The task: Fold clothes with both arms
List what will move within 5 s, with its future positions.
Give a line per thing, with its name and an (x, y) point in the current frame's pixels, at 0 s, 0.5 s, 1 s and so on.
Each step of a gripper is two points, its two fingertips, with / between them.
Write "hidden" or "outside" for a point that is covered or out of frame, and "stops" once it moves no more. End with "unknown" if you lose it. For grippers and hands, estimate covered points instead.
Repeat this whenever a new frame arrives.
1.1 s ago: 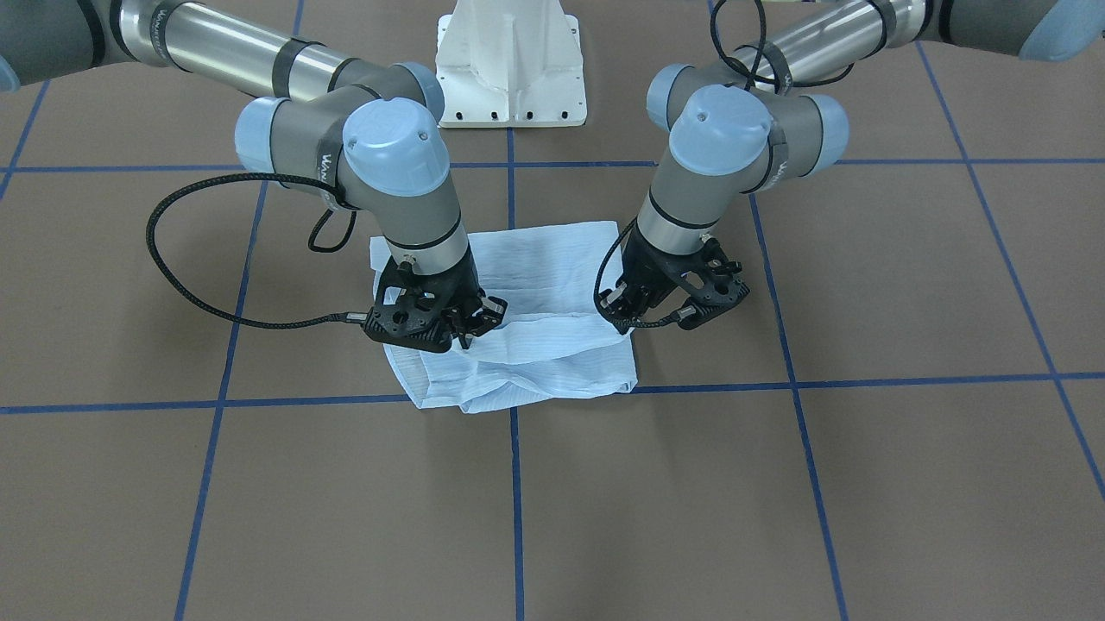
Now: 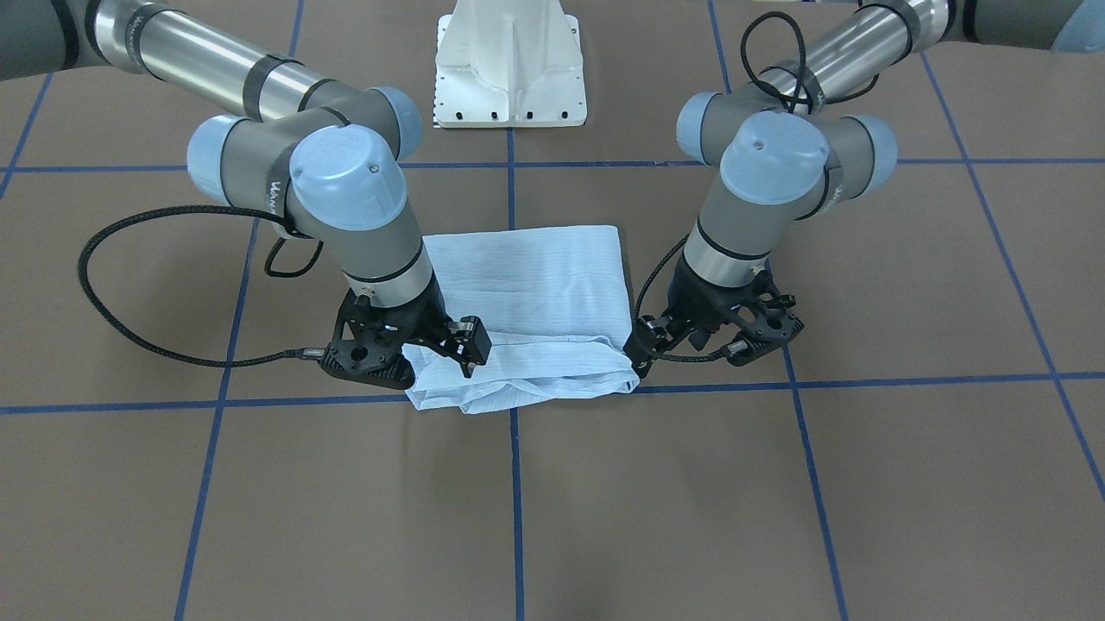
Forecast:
robot's left gripper: (690, 348)/(638, 372) (818, 324)/(755, 334) (1045, 278)/(967, 274) outside outside outside outside stops
robot's right gripper: (466, 372)/(401, 361) (306, 391)/(229, 388) (54, 366)/outside outside outside outside outside outside outside outside outside

